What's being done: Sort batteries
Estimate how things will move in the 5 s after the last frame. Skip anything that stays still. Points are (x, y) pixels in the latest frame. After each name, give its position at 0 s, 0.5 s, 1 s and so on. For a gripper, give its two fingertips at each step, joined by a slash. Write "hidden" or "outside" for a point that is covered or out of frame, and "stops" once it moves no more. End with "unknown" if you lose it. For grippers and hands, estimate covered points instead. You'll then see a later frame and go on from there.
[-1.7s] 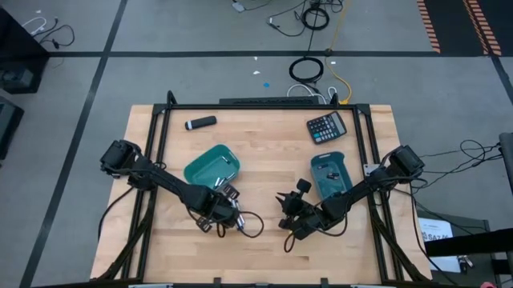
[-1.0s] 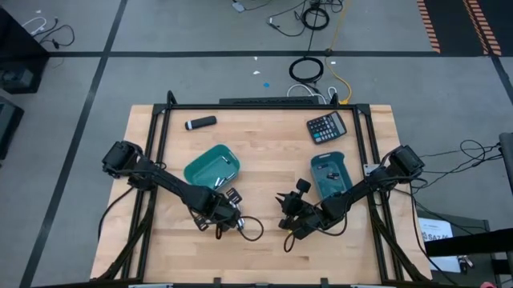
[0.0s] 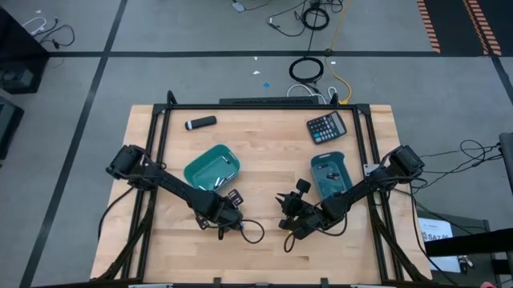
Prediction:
robot's left gripper: (229, 208)/(224, 211) (225, 212)/(223, 212) (219, 197)/(218, 198) (206, 168)/(206, 170) (206, 166)/(206, 173) (238, 201)/(235, 211) (228, 207)/(225, 213) (231, 201)/(226, 206) (233, 204)/(227, 208) (231, 207)/(226, 210) (227, 211)/(225, 211)

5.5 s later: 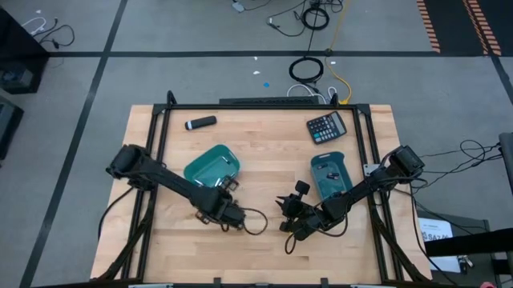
robot's left gripper: (223, 194)/(222, 196) (212, 162)/(212, 164) (210, 156)/(212, 167) (235, 174)/(234, 185) (233, 198)/(230, 204) (236, 205)/(231, 209) (236, 204)/(231, 207) (231, 207)/(229, 208) (226, 197)/(226, 197) (207, 167)/(207, 170) (228, 177)/(224, 187)

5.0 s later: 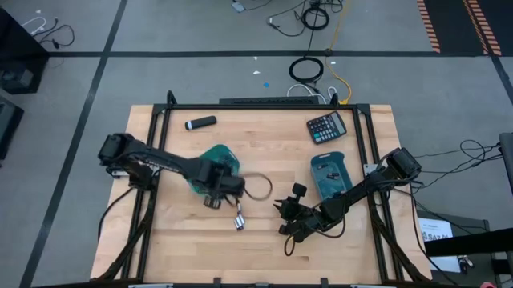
robot's left gripper: (228, 177)/(224, 187) (239, 196)/(232, 203) (241, 200)/(235, 204) (242, 201)/(235, 204) (242, 201)/(237, 204) (242, 203)/(237, 205) (240, 203)/(235, 204) (236, 203)/(236, 203) (236, 196)/(236, 196) (232, 179)/(232, 179) (216, 181)/(216, 182)

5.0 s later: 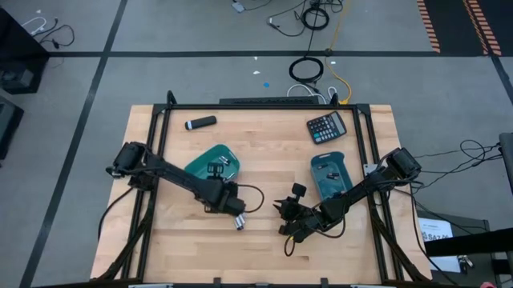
silver battery: (241, 220) hidden hidden hidden hidden (251, 211) (262, 202) (275, 192) stops
silver battery: (238, 223) hidden hidden hidden hidden (249, 216) (259, 208) (271, 200) (275, 200) (278, 196) (277, 196)
robot's left gripper: (216, 181)/(216, 182) (216, 177)/(215, 184) (235, 201)/(230, 206) (239, 217)/(234, 222) (236, 227)/(232, 231) (237, 226)/(233, 229) (244, 217)/(240, 221) (249, 203)/(246, 207) (244, 198)/(242, 203) (244, 198)/(242, 202) (250, 196)/(248, 200)
robot's right gripper: (273, 203)/(274, 201) (273, 203)/(274, 201) (274, 203)/(274, 201) (274, 203)/(274, 201) (273, 203)/(274, 201) (273, 203)/(274, 201) (273, 203)/(274, 201) (285, 187)/(287, 185) (281, 188)/(282, 186) stops

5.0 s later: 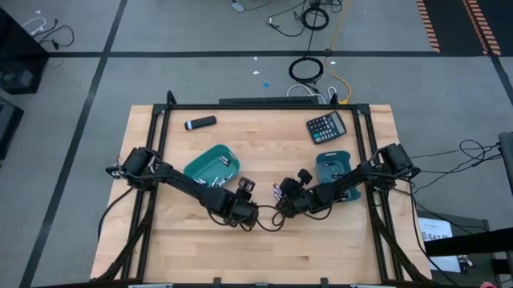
silver battery: (277, 195) (271, 201) (266, 206) (265, 208) hidden hidden hidden hidden hidden hidden (265, 208)
robot's left gripper: (249, 196)/(247, 201) (254, 196)/(251, 201) (255, 203)/(253, 208) (258, 200)/(256, 204) (260, 196)/(258, 201) (260, 203)/(258, 208) (262, 205)/(260, 211) (262, 205)/(260, 210) (261, 208)/(259, 213) (267, 197)/(265, 202) (270, 191)/(267, 196)
robot's right gripper: (280, 190)/(282, 188) (279, 191)/(281, 189) (278, 190)/(280, 187) (280, 191)/(282, 189) (281, 190)/(282, 188) (281, 193)/(283, 191) (281, 194)/(282, 192) (281, 194)/(282, 192) (281, 194)/(282, 192) (282, 196)/(284, 193) (298, 189)/(300, 186)

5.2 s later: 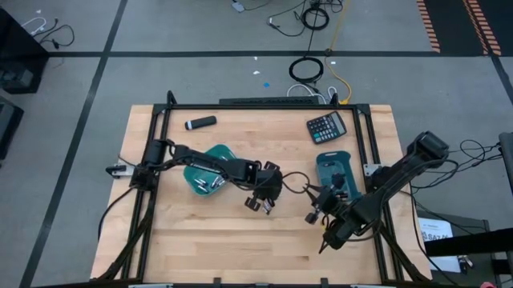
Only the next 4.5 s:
robot's left gripper: (272, 188)/(270, 193) (278, 188)/(274, 192) (277, 187)/(274, 191) (276, 188)/(272, 191) (274, 189)/(273, 190) (275, 184)/(274, 185) (242, 174)/(241, 176) (215, 174)/(215, 175) (205, 161)/(202, 171) (222, 152)/(221, 163)

